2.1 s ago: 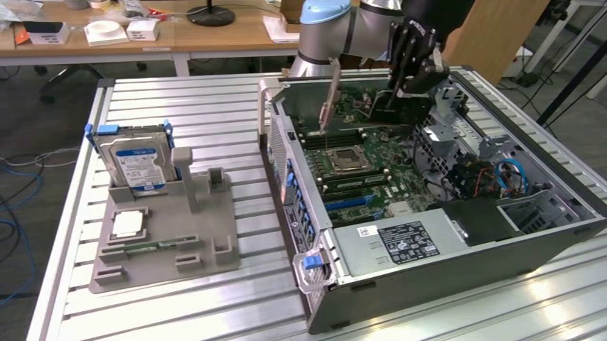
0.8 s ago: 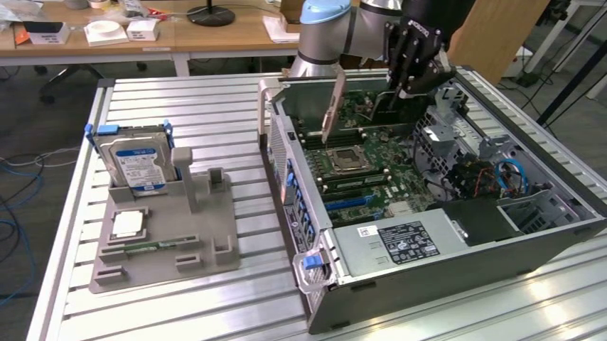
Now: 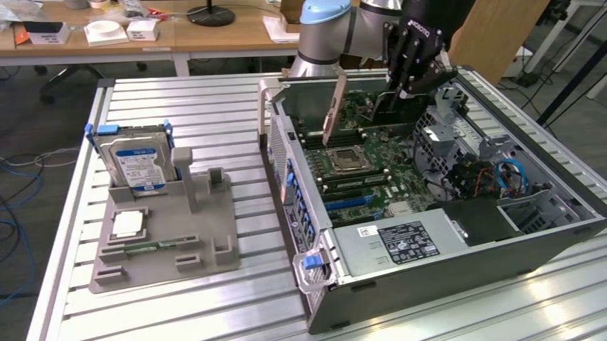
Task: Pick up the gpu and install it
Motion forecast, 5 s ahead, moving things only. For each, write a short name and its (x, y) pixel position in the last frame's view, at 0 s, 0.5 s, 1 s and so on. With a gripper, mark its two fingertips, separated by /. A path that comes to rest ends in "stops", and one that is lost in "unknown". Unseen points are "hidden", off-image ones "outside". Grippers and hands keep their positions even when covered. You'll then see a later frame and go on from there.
green graphics card: (377, 108) (376, 109) (376, 111) (376, 112) (375, 114) (375, 115) (375, 117) (375, 119) (375, 121) stops
gripper: (388, 103)/(393, 110) (388, 104)/(393, 111) (387, 105)/(393, 112) (387, 107)/(392, 114) (387, 109)/(392, 116) (387, 111)/(392, 118) (387, 112)/(392, 119) (387, 114)/(392, 121) stops

